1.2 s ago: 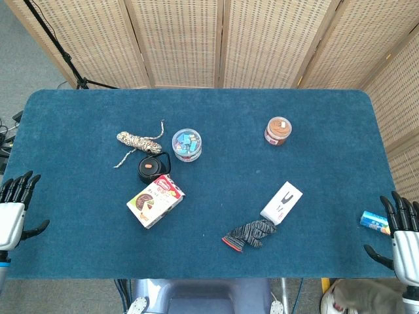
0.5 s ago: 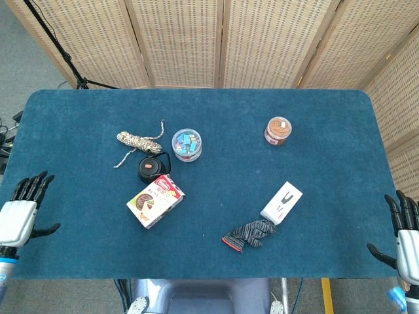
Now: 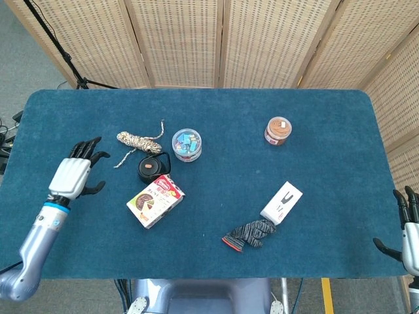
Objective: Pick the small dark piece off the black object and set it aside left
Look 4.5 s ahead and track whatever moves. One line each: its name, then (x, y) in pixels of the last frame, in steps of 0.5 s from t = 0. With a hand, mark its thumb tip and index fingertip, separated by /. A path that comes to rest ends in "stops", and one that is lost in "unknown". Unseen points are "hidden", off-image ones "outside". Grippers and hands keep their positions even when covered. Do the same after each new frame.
small round black lid with orange knob: (149, 166) (149, 166) (149, 166) (149, 166) (148, 167) (144, 167) (137, 167) (122, 176) (125, 183) (125, 183)
left robot hand: (104, 183)/(109, 156) (132, 170)/(136, 155) (141, 172)/(144, 158) (144, 174)/(147, 158) (147, 174)/(149, 160) (143, 173)/(145, 161) (136, 173)/(138, 161) (121, 181)/(122, 170) (121, 189)/(122, 169) (104, 193)/(100, 149)
right robot hand: (374, 239)/(394, 190) (378, 236)/(401, 189) (379, 236)/(402, 188) (380, 236)/(403, 188) (381, 236)/(405, 188) (380, 237)/(403, 188) (379, 238)/(402, 189) (377, 239)/(399, 190) (376, 239)/(397, 190) (373, 241)/(393, 192)

